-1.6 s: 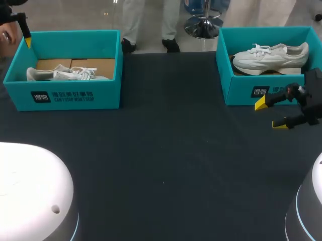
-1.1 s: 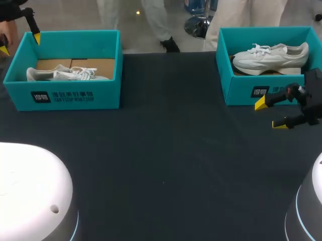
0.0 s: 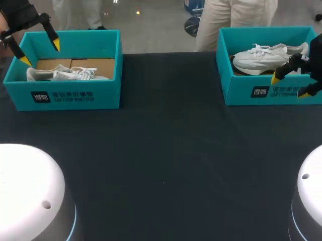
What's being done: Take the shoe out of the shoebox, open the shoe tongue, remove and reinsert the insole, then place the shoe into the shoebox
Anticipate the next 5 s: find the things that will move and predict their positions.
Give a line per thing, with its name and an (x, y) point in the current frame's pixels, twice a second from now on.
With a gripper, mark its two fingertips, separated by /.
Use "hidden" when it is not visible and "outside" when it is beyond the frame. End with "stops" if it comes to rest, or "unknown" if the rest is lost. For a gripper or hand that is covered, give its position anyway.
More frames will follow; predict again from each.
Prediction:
robot's left gripper: (56, 52)/(32, 65) (56, 52)/(32, 65) (52, 46)/(31, 61) (57, 48)/(35, 64) stops
robot's right gripper: (272, 83)/(296, 94) (281, 73)/(305, 83) (286, 64)/(311, 70) (293, 58)/(319, 63) (291, 54)/(317, 58) (296, 48)/outside (292, 43)/(318, 43) (295, 41)/(320, 40) (297, 42)/(321, 39) (296, 41)/(320, 40) (294, 42)/(318, 41)

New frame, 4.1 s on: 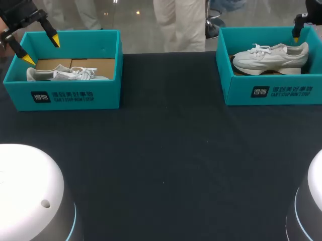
robot's right gripper: (297, 41)/(321, 39) (295, 42)/(319, 40) (294, 42)/(318, 41) (295, 43)/(319, 42) (294, 46)/(318, 45) (294, 48)/(317, 48) (291, 50)/(314, 50) (293, 52)/(310, 52) (294, 55)/(310, 55) (294, 60)/(309, 60) (302, 60)/(308, 60)

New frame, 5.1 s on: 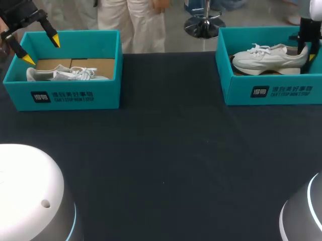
white sneaker: (271, 60) (272, 58) (272, 56) (272, 49) (274, 40) (273, 32) (272, 25) (271, 20) (271, 20) (270, 22) (263, 31)
robot's right gripper: (302, 60)/(308, 60) (304, 60)/(307, 60) (305, 59)/(308, 59) (309, 51)/(312, 51) (311, 41)/(313, 41) (313, 30)/(316, 29) (313, 22)/(317, 22) (313, 17)/(316, 16) (313, 17)/(316, 16) (314, 17)/(317, 17) (309, 27)/(313, 27)

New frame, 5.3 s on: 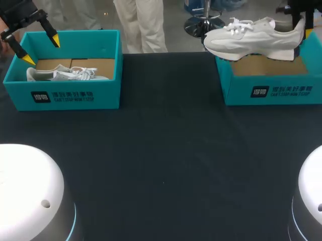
white sneaker: (255, 40) (234, 57) (217, 68) (210, 72) (210, 77) (201, 91) (187, 109) (176, 125) (174, 133) (175, 143) (177, 151)
robot's right gripper: (302, 38)/(305, 37) (283, 54)/(287, 54) (263, 70)/(267, 70) (261, 71)/(265, 70) (261, 71)/(265, 71) (253, 90)/(257, 90) (235, 115)/(239, 115) (230, 120)/(234, 120) (224, 123)/(228, 123) (221, 139)/(224, 139) (221, 150)/(224, 150)

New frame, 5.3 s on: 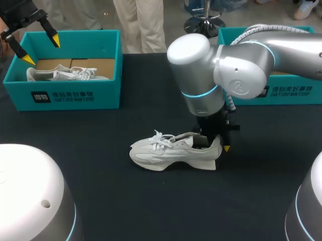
robot's right gripper: (220, 150)/(224, 150) (206, 142)/(230, 142) (208, 129)/(237, 127) (211, 126)/(241, 124) (212, 122)/(238, 110) (220, 129)/(236, 109) (228, 133)/(230, 108) (239, 129)/(237, 105) (252, 135)/(247, 110) (259, 147)/(254, 122) (258, 151)/(253, 127)

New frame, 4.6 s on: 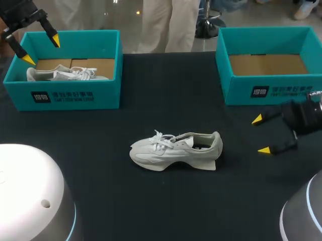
robot's right gripper: (259, 150)/(254, 125) (257, 152)/(252, 128) (258, 151)/(253, 127) (258, 151)/(253, 127) (250, 151)/(246, 128) (234, 156)/(231, 133) (219, 159)/(216, 138) (210, 160)/(207, 139) (207, 163)/(204, 142) stops

